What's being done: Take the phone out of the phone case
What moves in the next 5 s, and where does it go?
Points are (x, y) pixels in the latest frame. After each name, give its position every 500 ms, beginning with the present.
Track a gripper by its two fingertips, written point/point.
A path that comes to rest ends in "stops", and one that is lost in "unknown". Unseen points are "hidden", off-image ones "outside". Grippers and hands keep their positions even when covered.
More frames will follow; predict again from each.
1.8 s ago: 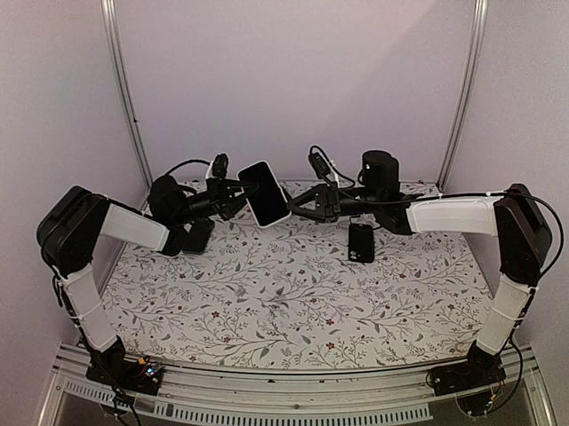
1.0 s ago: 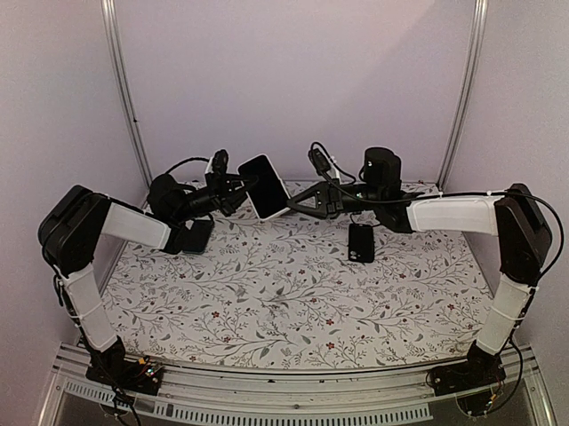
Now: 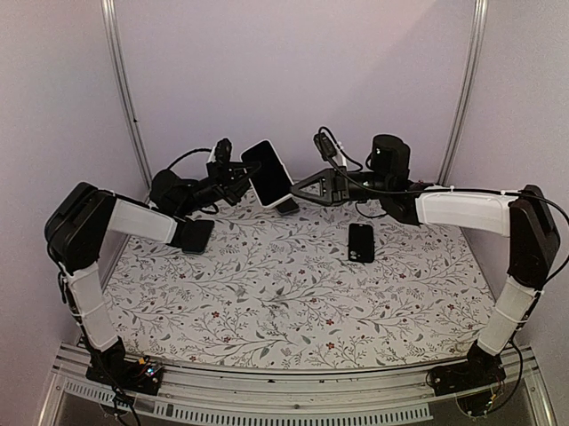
black smartphone: (268, 173) (270, 175) (278, 179) (280, 179) (278, 173) (274, 160) (274, 157) (276, 157) (278, 159) stops
pale pink phone case: (269, 175) (271, 176) (279, 180) (281, 180) (279, 175) (275, 162) (275, 159) (277, 159) (279, 161) stops
robot's left gripper: (262, 169)/(261, 167) (266, 170)/(264, 168) (276, 175)/(275, 173) (274, 173)/(273, 171) (273, 171)/(272, 169) (271, 160)/(270, 157) (271, 157)/(270, 155) (274, 156)/(272, 154) (276, 159)/(274, 156) (281, 163)/(279, 160) (281, 156)/(279, 153)
robot's right gripper: (290, 193)/(290, 194) (292, 194)/(292, 195) (287, 198)/(288, 200) (299, 193)/(299, 195) (299, 193)/(299, 194) (294, 176)/(294, 177) (294, 173)/(293, 174) (294, 172)/(293, 173) (294, 175)/(293, 175) (293, 179)/(292, 179) (292, 170)/(291, 170)

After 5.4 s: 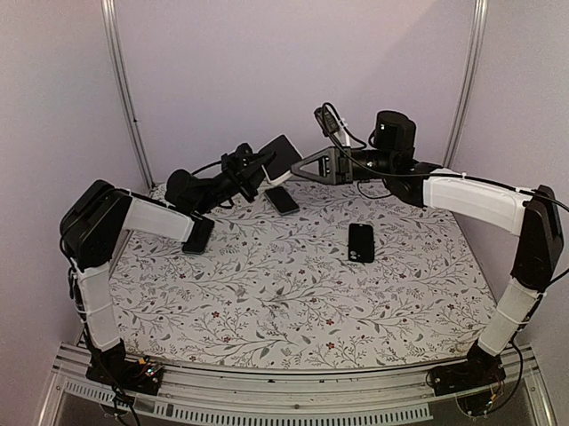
black smartphone: (280, 159) (279, 171) (278, 172) (277, 171) (276, 170) (275, 168) (274, 159) (270, 157) (268, 155) (267, 152) (268, 150)
pale pink phone case: (281, 161) (281, 173) (279, 174) (278, 172) (277, 172) (276, 170) (274, 162) (271, 159) (269, 157) (269, 154) (269, 152)
robot's left gripper: (277, 159)/(275, 156) (274, 167)/(272, 164) (272, 168)/(270, 166) (270, 166)/(268, 164) (269, 166)/(268, 163) (270, 166)/(268, 163) (270, 161)/(268, 158) (267, 159)/(265, 156) (263, 154)/(261, 151) stops
robot's right gripper: (291, 170)/(289, 171) (302, 174)/(301, 177) (306, 173)/(303, 175) (307, 181)/(307, 184) (299, 181)/(298, 184) (297, 184)/(297, 184) (294, 170)/(294, 171) (291, 168)/(290, 170) (290, 169)/(289, 170) (287, 169)/(287, 169) (284, 169)/(284, 166)

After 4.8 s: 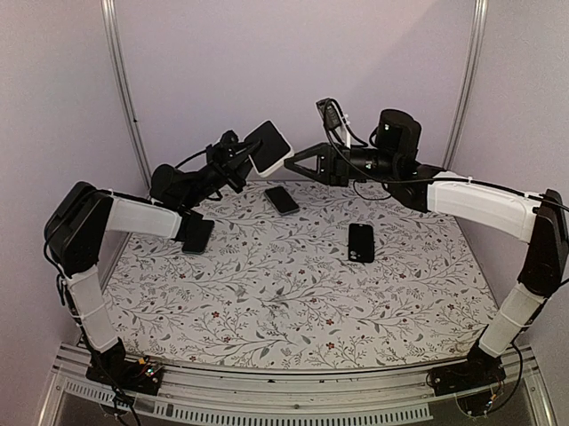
black smartphone: (268, 147) (268, 155) (266, 154) (264, 146) (264, 143) (267, 139) (272, 140) (277, 141) (283, 146) (282, 151) (281, 152)
pale pink phone case: (269, 149) (269, 157) (267, 155) (264, 148) (265, 145) (269, 141) (274, 142) (279, 144) (285, 149) (284, 153) (282, 154)
robot's left gripper: (264, 147)/(261, 144) (264, 154)/(263, 151) (262, 150)/(260, 147) (261, 147)/(259, 144) (262, 143)/(259, 141) (268, 139)/(266, 136) (270, 136)/(268, 134) (279, 138)/(277, 135) (283, 144)/(281, 141) (279, 145)/(277, 142) (278, 150)/(276, 147)
robot's right gripper: (285, 166)/(284, 164) (290, 169)/(289, 169) (287, 165)/(286, 166) (286, 156)/(284, 157) (285, 150)/(283, 151) (287, 150)/(285, 150) (290, 152)/(287, 151) (297, 158)/(294, 157) (301, 166)/(293, 163) (293, 170)/(289, 169) (289, 172)/(286, 170)

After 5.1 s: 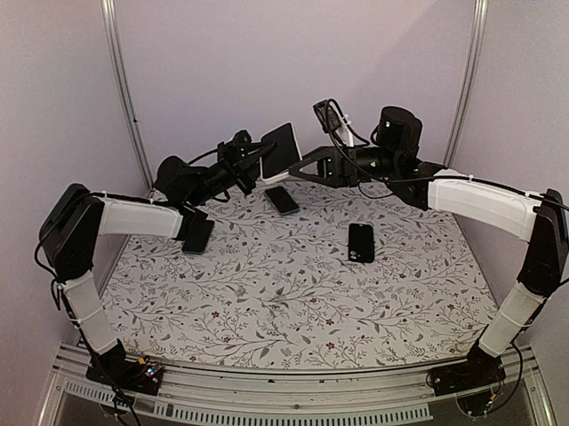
black smartphone: (280, 152) (278, 139) (279, 131) (280, 126) (281, 123) (275, 117) (277, 121) (279, 131) stops
pale pink phone case: (282, 154) (281, 142) (282, 134) (283, 129) (283, 125) (277, 119) (278, 122) (280, 132) stops
robot's left gripper: (278, 150)/(276, 147) (279, 138)/(277, 135) (280, 129)/(278, 126) (282, 123)/(280, 120) (282, 119)/(279, 117) (275, 114)/(273, 111) (275, 116)/(273, 114) (275, 126)/(273, 124) (275, 131)/(273, 128) stops
robot's right gripper: (289, 172)/(286, 170) (289, 164)/(284, 162) (290, 160)/(284, 157) (291, 157)/(285, 155) (290, 156)/(287, 154) (285, 150)/(284, 150) (284, 157)/(285, 158) (288, 162)/(289, 164) (292, 164)/(293, 167) (304, 159)/(305, 163) (307, 155)/(307, 159)

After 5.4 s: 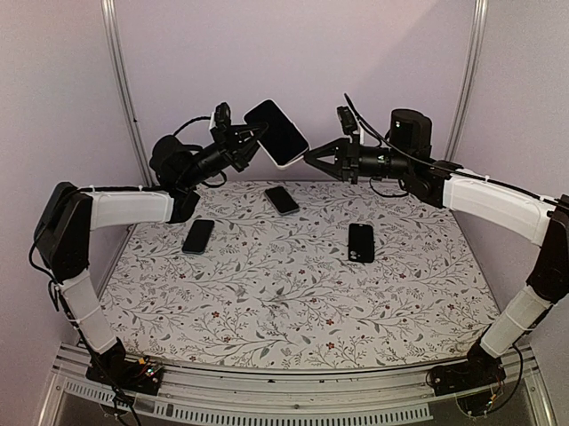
black smartphone: (276, 133) (270, 125) (271, 125) (278, 137) (284, 150) (289, 161) (295, 171) (298, 178) (298, 181) (299, 182) (299, 208)
pale pink phone case: (276, 134) (271, 126) (272, 127) (279, 139) (285, 151) (290, 163) (297, 174) (301, 182) (301, 183) (301, 185) (302, 210)
robot's left gripper: (270, 130)/(269, 128) (264, 121)/(263, 119) (265, 122)/(263, 120) (273, 134)/(272, 132) (289, 162)/(287, 155) (281, 184)/(286, 173) (264, 176)/(282, 172) (286, 178)/(316, 191) (278, 179)/(309, 194) (279, 180)/(308, 195) (281, 193)/(304, 205)
robot's right gripper: (308, 156)/(309, 158) (303, 150)/(304, 151) (302, 151)/(302, 153) (301, 152)/(301, 155) (298, 162)/(298, 163) (303, 170)/(304, 171) (310, 186)/(312, 187) (309, 184)/(310, 185) (307, 184)/(308, 186) (304, 186)/(306, 188) (302, 199)/(304, 201)

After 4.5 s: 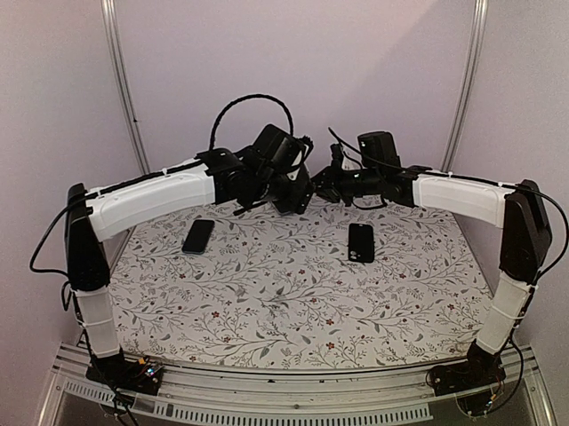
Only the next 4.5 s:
black smartphone: (299, 182) (299, 210) (301, 233) (303, 235) (299, 237) (293, 237) (291, 235) (293, 234) (295, 233) (298, 232)
pale pink phone case: (301, 185) (302, 212) (304, 234) (306, 237) (302, 239) (295, 240) (294, 238) (296, 236) (298, 235) (300, 233)
robot's left gripper: (279, 180)/(308, 195) (282, 196)/(304, 208) (286, 229)/(305, 239) (297, 235)/(304, 238) (295, 240)/(295, 240) (283, 230)/(283, 230) (278, 229)/(296, 236) (280, 227)/(300, 237) (286, 228)/(306, 238) (287, 228)/(308, 239)
robot's right gripper: (304, 187)/(306, 188) (302, 202)/(304, 204) (305, 234)/(307, 236) (305, 235)/(306, 237) (306, 237)/(308, 239) (302, 246)/(303, 248) (303, 243)/(304, 245) (302, 238)/(304, 240) stops

